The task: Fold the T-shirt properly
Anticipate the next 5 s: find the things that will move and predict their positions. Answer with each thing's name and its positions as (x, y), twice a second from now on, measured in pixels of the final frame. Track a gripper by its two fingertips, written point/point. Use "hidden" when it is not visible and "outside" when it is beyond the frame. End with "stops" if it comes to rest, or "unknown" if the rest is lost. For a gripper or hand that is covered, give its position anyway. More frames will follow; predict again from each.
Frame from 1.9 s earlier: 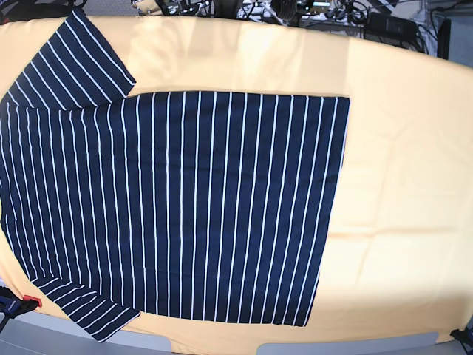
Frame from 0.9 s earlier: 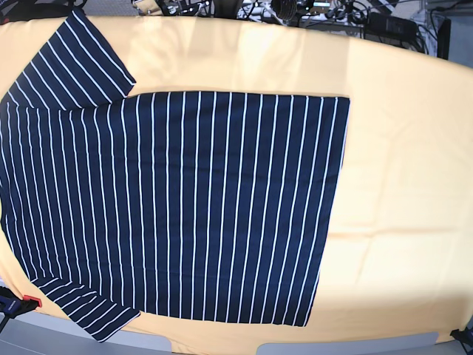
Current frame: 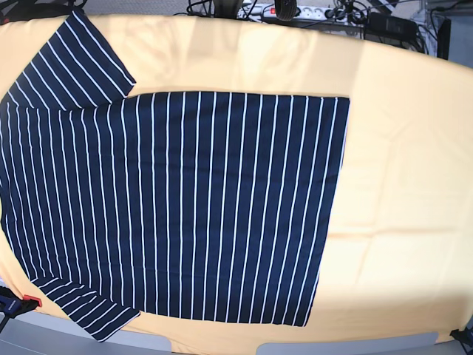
robot's left gripper: outside outside outside (353, 34)/(353, 34) (347, 84)/(347, 83) (359, 112)/(353, 81) (342, 120)/(341, 91) (333, 143)/(331, 115) (331, 113)/(334, 85) (319, 135)/(321, 112) (324, 128)/(325, 122)
robot's right gripper: outside outside outside (72, 29)/(71, 30) (65, 80)/(64, 81) (69, 78)/(68, 79) (69, 77)/(68, 78) (69, 77)/(68, 78) (69, 77)/(68, 77) (69, 76)/(68, 76) (74, 73)/(73, 74)

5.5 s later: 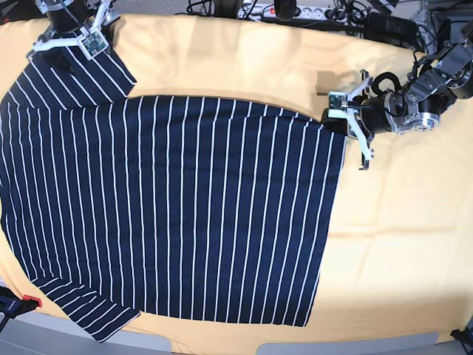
navy striped T-shirt: (159, 196) (159, 196) (159, 197) (159, 198) (163, 191) (167, 180) (170, 166) (171, 160) (171, 159) (170, 163) (168, 178)
robot's left gripper: (324, 132)/(324, 130) (324, 131)/(324, 129) (324, 131)/(324, 129) (324, 131)/(324, 129) (332, 126)/(332, 124) (342, 90)/(342, 88) (348, 61)/(349, 59) (351, 64)/(351, 62) (349, 62)/(350, 60) (344, 84)/(345, 82) (329, 132)/(329, 130)
robot's right gripper: (111, 52)/(80, 73) (102, 50)/(75, 68) (91, 60)/(71, 70) (81, 70)/(79, 71) (70, 65)/(69, 66) (57, 28)/(56, 29) (57, 20)/(55, 20) (53, 7)/(52, 8) (48, 11)/(47, 12) (39, 52)/(38, 53) (62, 108)/(60, 109)

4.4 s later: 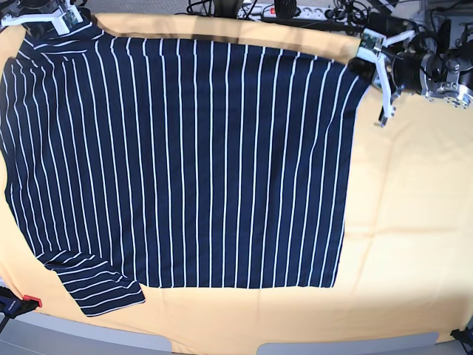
navy striped T-shirt: (171, 160) (169, 175) (166, 191) (167, 199) stops
robot's left gripper: (347, 75)/(348, 73) (330, 123)/(331, 121) (332, 158)/(332, 156) (325, 177)/(325, 175) (322, 191)/(320, 170) (321, 193)/(318, 173) (321, 193)/(319, 172) (331, 172)/(331, 151) (329, 150)/(331, 128) (340, 137)/(345, 110) (324, 146)/(327, 120)
robot's right gripper: (37, 37)/(36, 38) (54, 99)/(53, 100) (62, 138)/(60, 139) (54, 169)/(53, 170) (54, 176)/(53, 177) (64, 188)/(63, 189) (75, 200)/(62, 210) (42, 200)/(21, 215) (51, 181)/(31, 198) (17, 205)/outside (12, 212)/outside

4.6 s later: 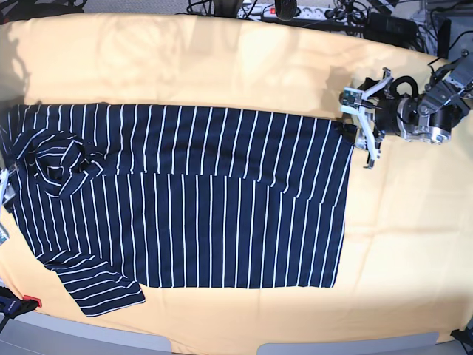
navy striped T-shirt: (167, 201) (167, 201) (167, 201) (167, 200) (175, 196) (184, 192) (187, 190) stops
robot's left gripper: (336, 135)/(341, 109) (325, 143)/(329, 117) (336, 143)/(340, 120) (332, 135)/(333, 132) (362, 133)/(363, 131) (374, 138)/(375, 136) (375, 138)/(375, 136) (369, 137)/(369, 135) stops
robot's right gripper: (14, 210)/outside (13, 212)/outside (13, 212)/outside (13, 212)/outside (63, 183)/(43, 201) (85, 101)/(71, 126) (51, 80)/(36, 104) (26, 89)/(10, 109) (35, 86)/(23, 100) (36, 98)/(34, 100) (26, 90)/(24, 92)

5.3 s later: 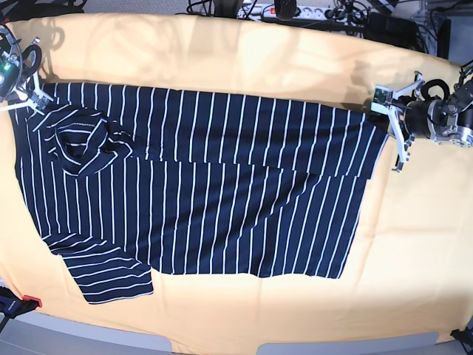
navy striped T-shirt: (186, 186) (185, 165) (183, 146) (182, 131) (182, 126) stops
robot's left gripper: (369, 124)/(369, 121) (379, 117)/(380, 115) (379, 81)/(380, 79) (379, 61)/(381, 56) (385, 80)/(395, 53) (386, 125)/(392, 95) (407, 223)/(392, 199) (391, 226)/(374, 219) (337, 222)/(321, 217) (325, 218)/(324, 218) (325, 219)/(324, 219)
robot's right gripper: (21, 79)/(19, 81) (9, 64)/(7, 67) (1, 37)/outside outside (12, 25)/(7, 43) outside outside outside outside outside outside

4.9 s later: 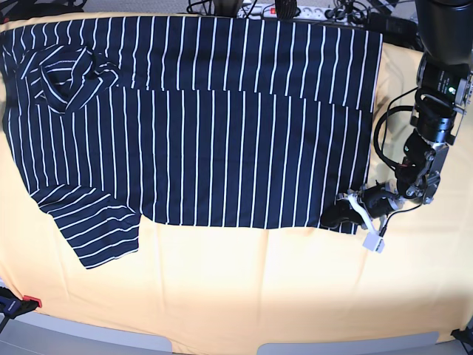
navy striped T-shirt: (182, 126) (182, 126) (182, 126) (182, 126) (182, 126) (183, 129) (188, 139) (187, 139) (184, 133) (184, 124) (182, 115)
robot's left gripper: (325, 219)/(324, 219) (325, 219)/(324, 219) (325, 219)/(324, 219) (325, 219)/(324, 219) (325, 219)/(324, 219) (328, 230)/(327, 229) (330, 246)/(329, 245) (331, 241)/(330, 241) (321, 206)/(321, 205) (349, 210)/(348, 209) (334, 169)/(333, 168)
robot's right gripper: outside outside (46, 219)/(32, 216) (61, 213)/(46, 209) (59, 216)/(57, 215) (60, 228)/(59, 228) (49, 231)/(47, 231) (49, 226)/(48, 226) (39, 197)/(39, 197) (37, 178)/(36, 179) (30, 167)/(29, 167)

